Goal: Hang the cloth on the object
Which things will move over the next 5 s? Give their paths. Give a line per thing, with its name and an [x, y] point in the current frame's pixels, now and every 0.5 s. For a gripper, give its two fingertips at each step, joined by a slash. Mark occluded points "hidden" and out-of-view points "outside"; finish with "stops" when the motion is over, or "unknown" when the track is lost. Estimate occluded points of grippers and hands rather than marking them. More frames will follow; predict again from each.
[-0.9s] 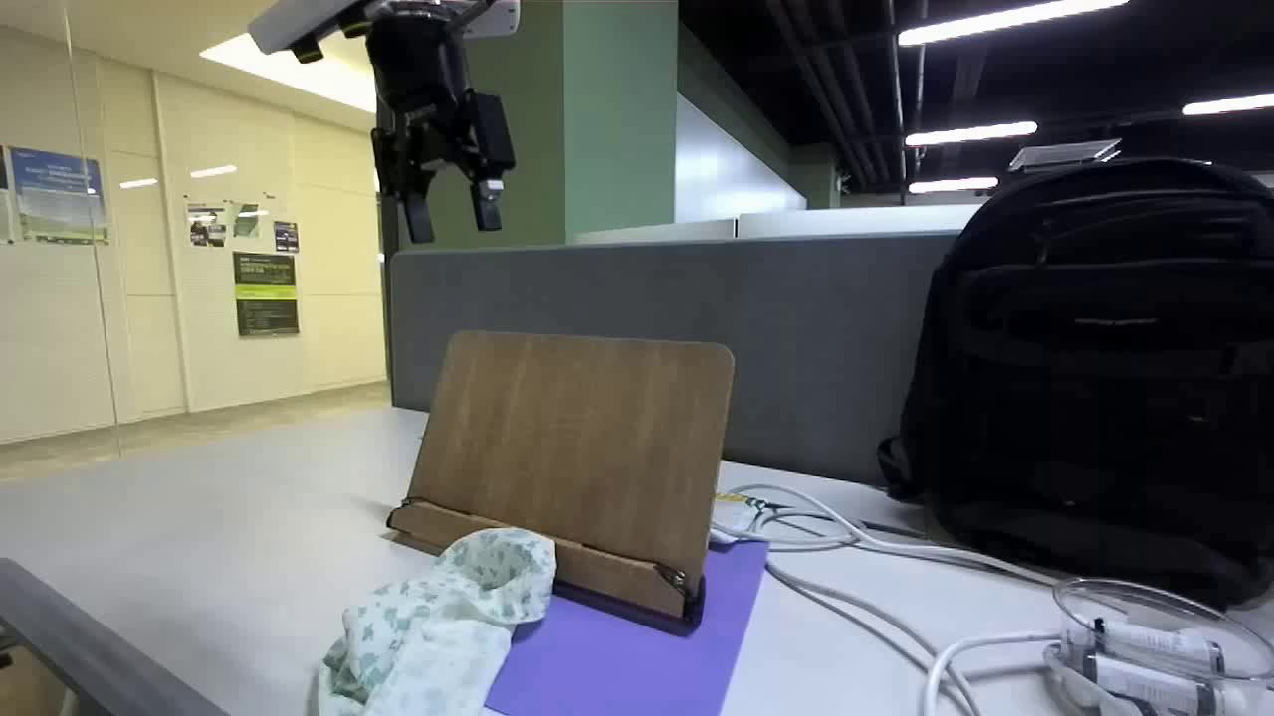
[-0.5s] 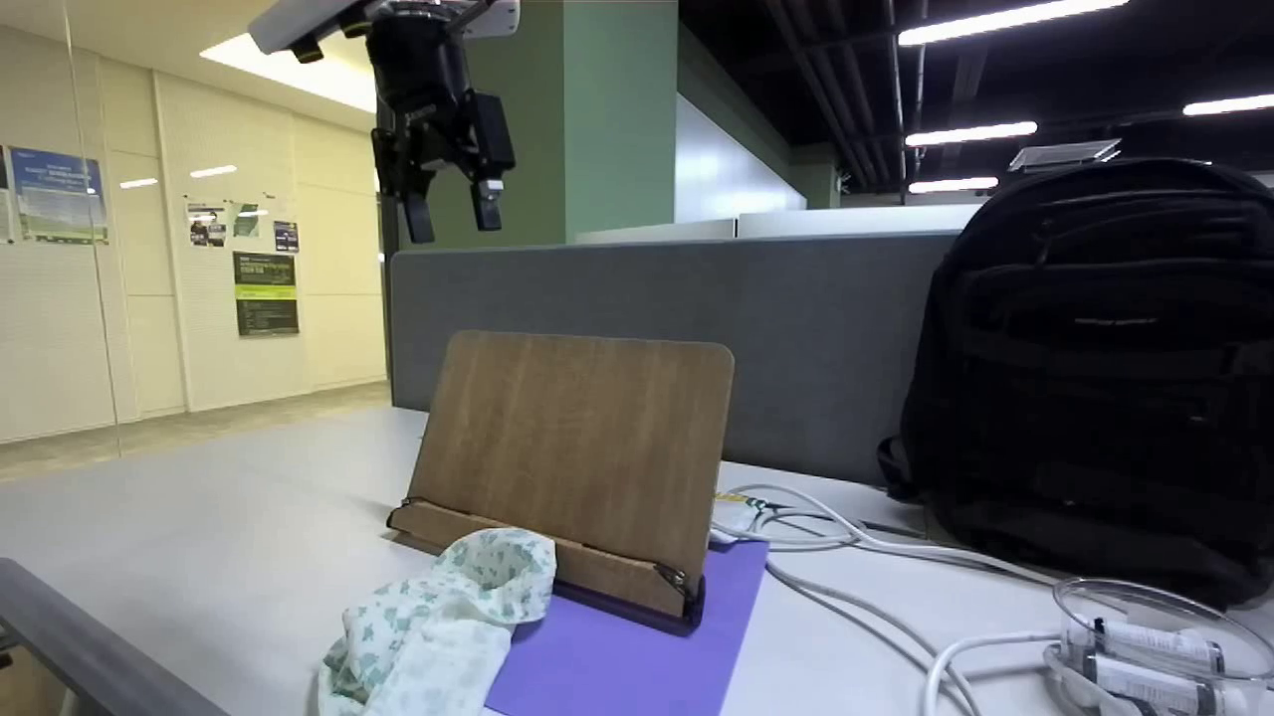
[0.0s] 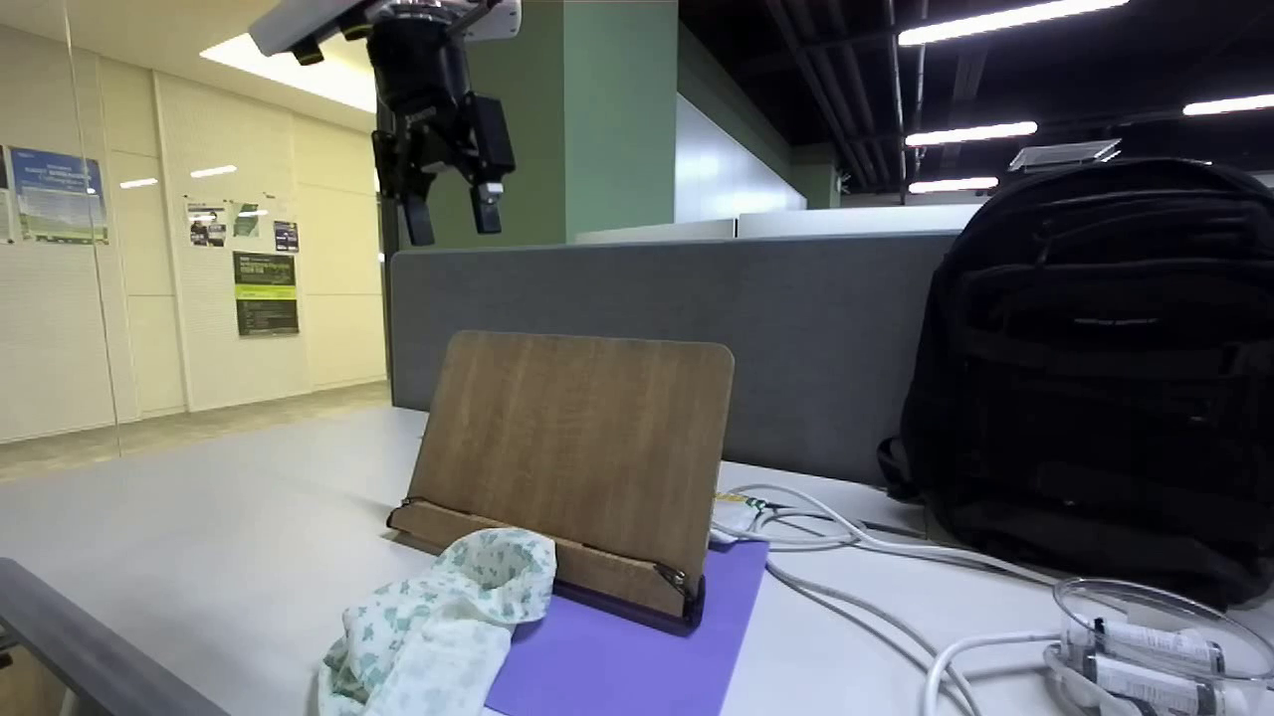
white cloth with green pattern: [436, 631] [436, 631] [436, 631] [436, 631] [436, 631] [436, 631] [436, 631] [436, 632] [438, 617] [467, 531] [487, 475]
gripper: [489, 233]/[426, 244] [496, 310]/[433, 312] [509, 407]/[448, 397] [509, 440]/[446, 429] [515, 485]/[442, 473] [497, 562]/[417, 546] [482, 620]/[405, 604] [467, 630]/[434, 623] [460, 588]/[458, 588] [473, 453]/[472, 453] [498, 288]/[496, 288]

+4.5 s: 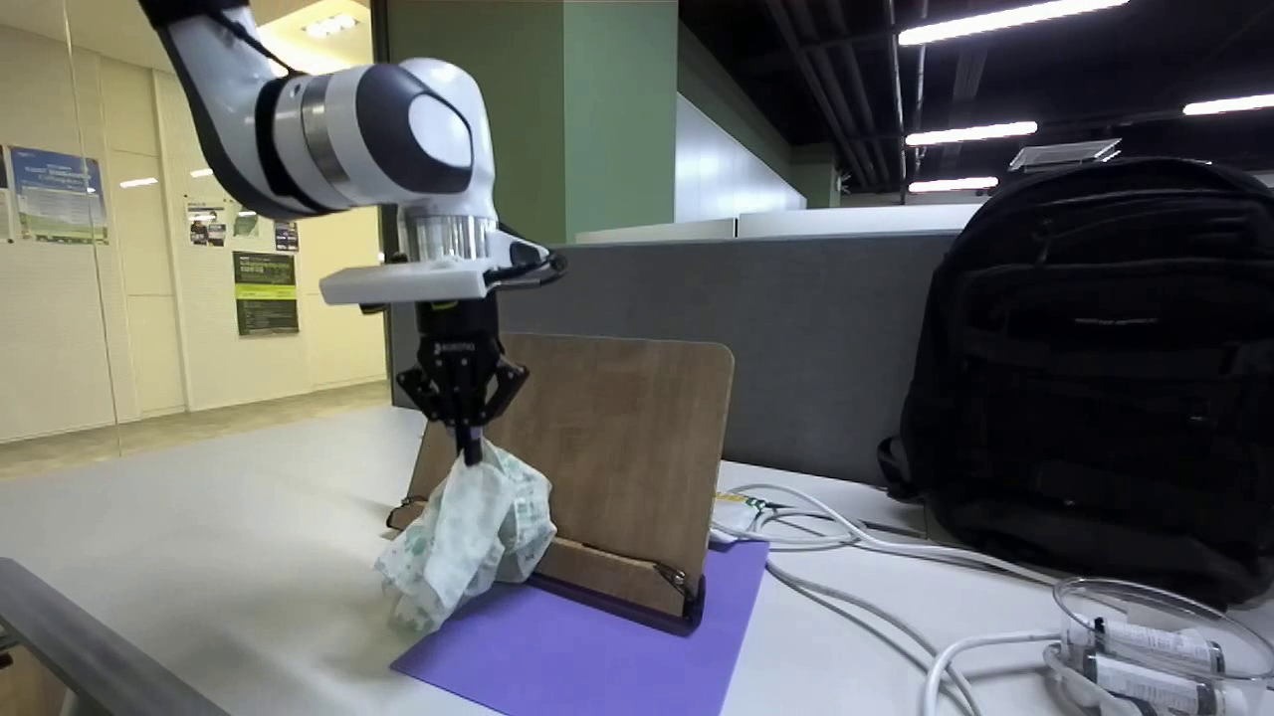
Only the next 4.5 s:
white cloth with green pattern: [466, 535] [485, 479] [505, 422] [525, 370] [546, 370] [567, 370] [584, 369] [570, 366] [538, 364] [541, 400]
gripper: [472, 464]/[471, 464] [496, 297]/[495, 297] [497, 290]/[496, 291] [546, 270]/[544, 270] [588, 196]/[587, 196] [607, 206]/[606, 207] [577, 286]/[576, 287] [530, 307]/[529, 307] [472, 319]/[470, 319] [488, 313]/[451, 317]

